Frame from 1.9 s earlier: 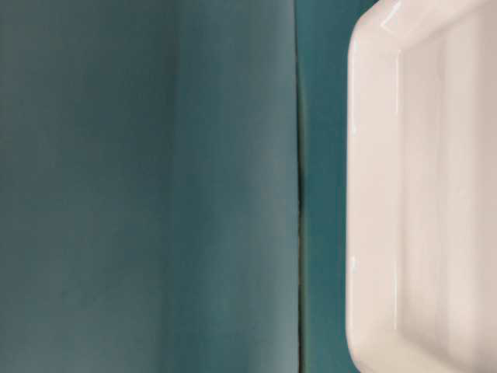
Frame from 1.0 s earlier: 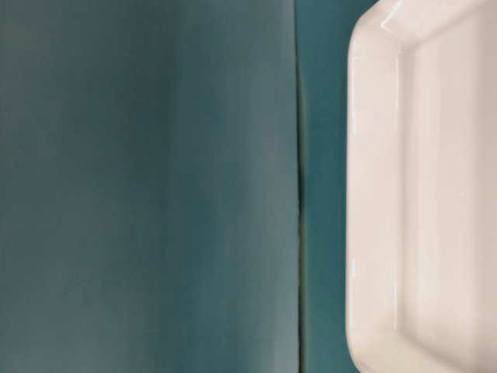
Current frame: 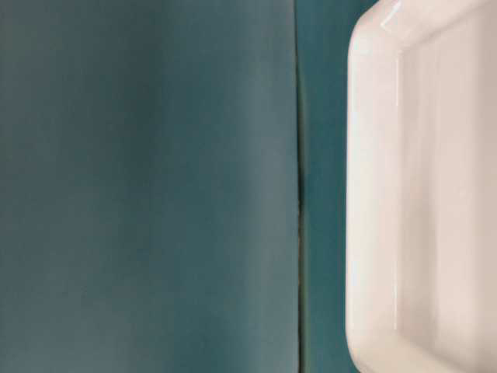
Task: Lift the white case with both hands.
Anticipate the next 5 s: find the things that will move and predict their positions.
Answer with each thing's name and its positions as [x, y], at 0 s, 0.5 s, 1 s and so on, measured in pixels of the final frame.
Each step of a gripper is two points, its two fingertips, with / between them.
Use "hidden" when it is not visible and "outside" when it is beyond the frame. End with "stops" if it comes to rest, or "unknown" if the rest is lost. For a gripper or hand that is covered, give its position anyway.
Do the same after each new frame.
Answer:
white case: [427, 187] [427, 187] [427, 187] [427, 187] [427, 187] [427, 187] [427, 187] [427, 187] [404, 186] [346, 182] [287, 178]
left gripper: outside outside outside outside [373, 368]/[342, 371] outside outside outside outside outside [227, 368]/[219, 371]
right gripper: outside outside outside outside [374, 4]/[343, 0] [383, 9]/[347, 0] [402, 10]/[355, 0] [424, 6]/[368, 0] [425, 6]/[373, 0] outside outside

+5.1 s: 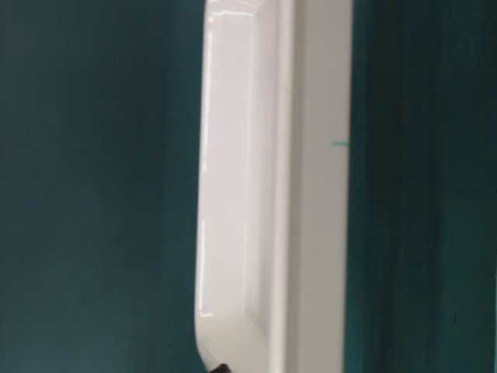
white case: [273, 177] [135, 173] [41, 157] hidden hidden hidden hidden hidden [117, 175] [256, 173] [337, 176]
left gripper: [227, 368]/[219, 371] outside outside outside outside outside outside outside outside [216, 367]/[208, 369] [274, 370]/[265, 369]

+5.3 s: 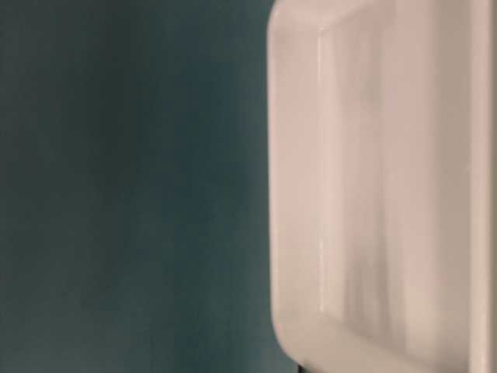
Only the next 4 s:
white case: [386, 177] [403, 180] [419, 182] [423, 183] stops
left gripper: [308, 371]/[300, 369] [359, 371]/[272, 371] [401, 370]/[251, 371] [405, 370]/[254, 370] [405, 371]/[256, 371] outside outside outside outside

